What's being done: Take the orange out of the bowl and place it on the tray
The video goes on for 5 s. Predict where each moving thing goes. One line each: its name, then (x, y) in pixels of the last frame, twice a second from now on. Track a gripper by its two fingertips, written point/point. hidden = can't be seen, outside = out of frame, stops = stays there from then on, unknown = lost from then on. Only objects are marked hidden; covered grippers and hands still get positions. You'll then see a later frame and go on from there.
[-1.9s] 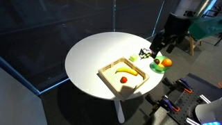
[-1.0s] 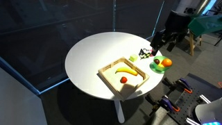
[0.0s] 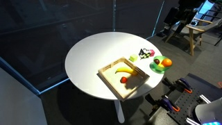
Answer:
gripper: (177, 34)/(165, 35) (184, 32)/(172, 34) (183, 32)/(172, 35) (181, 35)/(171, 37) (181, 35)/(171, 37) (180, 37)/(170, 39) (176, 42)/(167, 45) (173, 48)/(165, 51) (172, 52)/(164, 56) (173, 53)/(165, 56) (171, 53)/(164, 57)

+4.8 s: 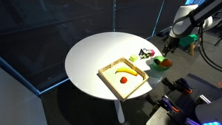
orange: (167, 63) (167, 63) (167, 63) (167, 63) (167, 63) (167, 63) (167, 63) (167, 63) (167, 62) (167, 61) (166, 58)
gripper: (172, 53)/(165, 57) (171, 54)/(164, 58) (171, 56)/(164, 60) (171, 57)/(164, 61) (172, 58)/(165, 62) (171, 59)/(165, 63) (171, 59)/(165, 63) (170, 60)/(165, 63) (170, 60)/(165, 63) (171, 59)/(165, 62) (171, 55)/(166, 58)

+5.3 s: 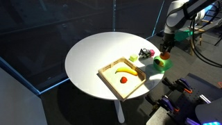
orange: (165, 56) (159, 54) (153, 52) (153, 52) (152, 53) (149, 53) (142, 54) (134, 56) (127, 60) (121, 66) (119, 68)
gripper: (169, 53)/(163, 56) (161, 50)/(156, 53) (157, 49)/(152, 52) (156, 50)/(151, 53) (156, 50)/(151, 53) (153, 50)/(148, 54) (145, 50)/(140, 55) (137, 52)/(132, 57) (129, 56)/(125, 61) (124, 62)/(120, 68) (121, 64)/(117, 70)

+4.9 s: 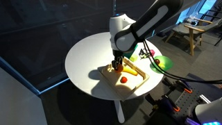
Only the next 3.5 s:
orange: (119, 68) (118, 70) (116, 72) (114, 75) (113, 76) (116, 77) (114, 78) (115, 76)
gripper: (121, 64)/(117, 70) (120, 66)/(116, 72) (119, 68)/(115, 74) (119, 67)/(114, 74) (120, 66)/(115, 73) (122, 64)/(116, 71) (125, 60)/(118, 67) (130, 58)/(123, 64)

